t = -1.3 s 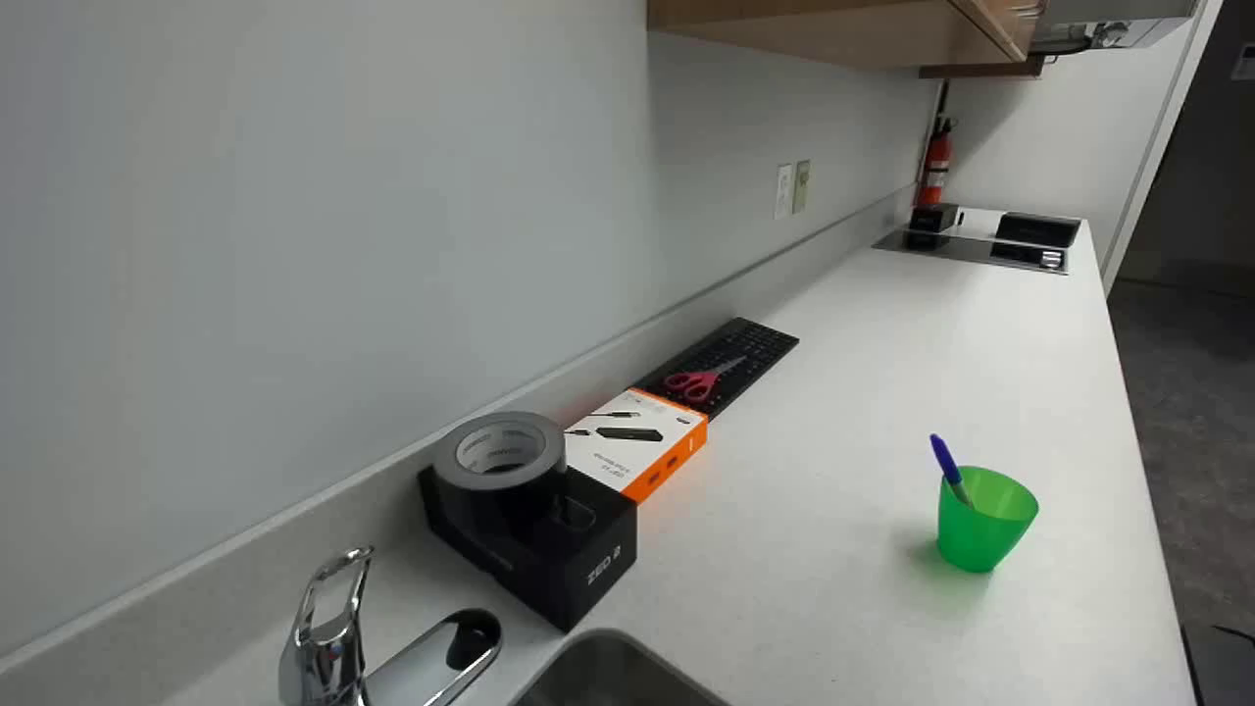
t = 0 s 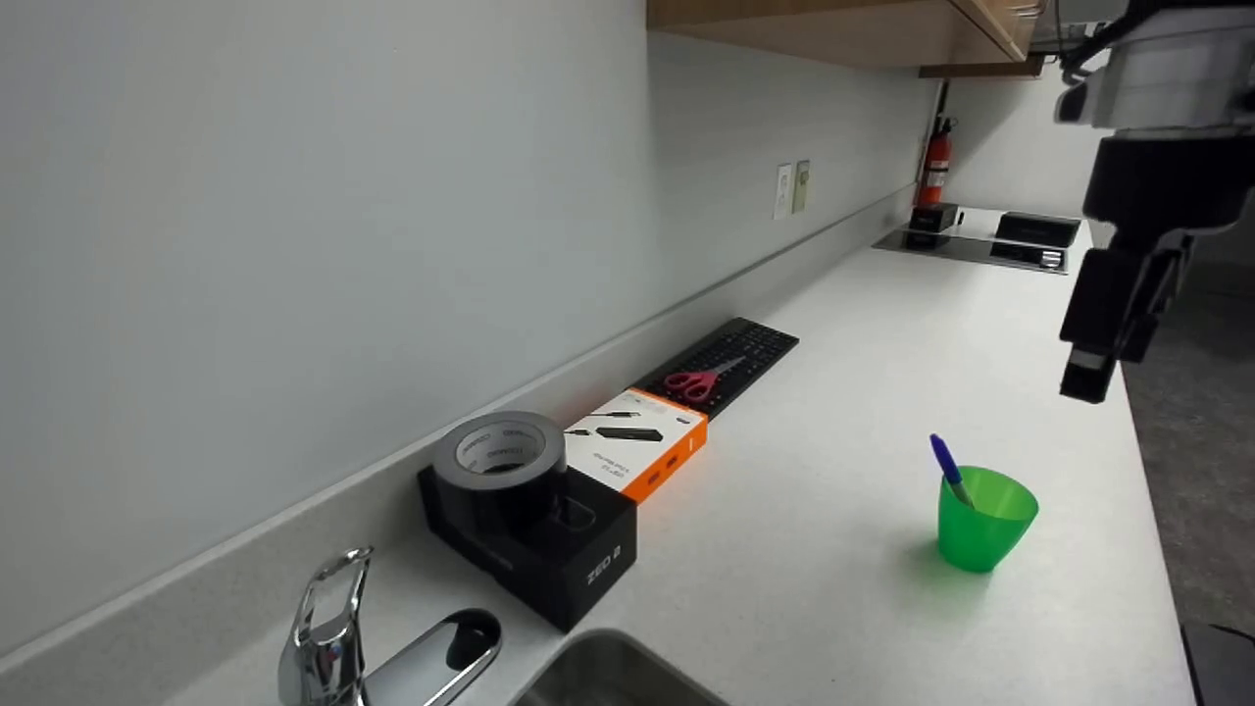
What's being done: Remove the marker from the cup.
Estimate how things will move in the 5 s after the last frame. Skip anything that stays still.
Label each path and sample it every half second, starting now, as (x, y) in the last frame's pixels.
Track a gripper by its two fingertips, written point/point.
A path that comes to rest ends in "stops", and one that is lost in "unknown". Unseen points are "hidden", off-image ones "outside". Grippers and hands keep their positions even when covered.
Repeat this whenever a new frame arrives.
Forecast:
gray marker with blue cap: (963, 496) (963, 496) (963, 496) (963, 496) (963, 496) (965, 497) (981, 492) (1002, 483) (1011, 532) (1020, 582) (1000, 614)
gripper: (1122, 357)/(1081, 393) (1107, 370)/(1063, 406) (1071, 392)/(1023, 428) (1006, 427)/(949, 458) (974, 434)/(917, 461) (952, 448)/(925, 461) (966, 447)/(956, 451) (989, 407)/(980, 411) (1029, 364)/(1020, 368) (995, 486)/(986, 493) (951, 541)/(943, 549)

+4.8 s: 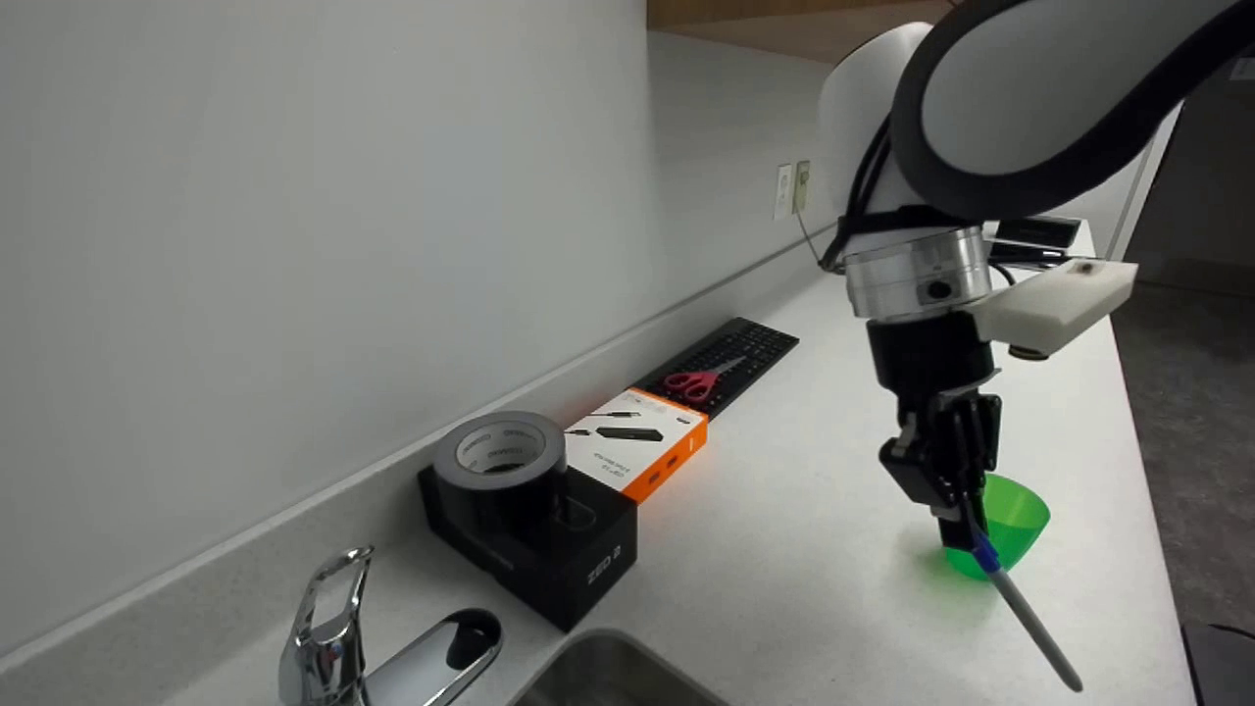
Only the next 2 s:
gray marker with blue cap: (1026, 612) (964, 615) (928, 609) (912, 601) (914, 596)
gripper: (973, 532)/(965, 540) (919, 546)/(910, 554) (880, 543)/(871, 550) (878, 516)/(839, 545) (880, 495)/(821, 537)

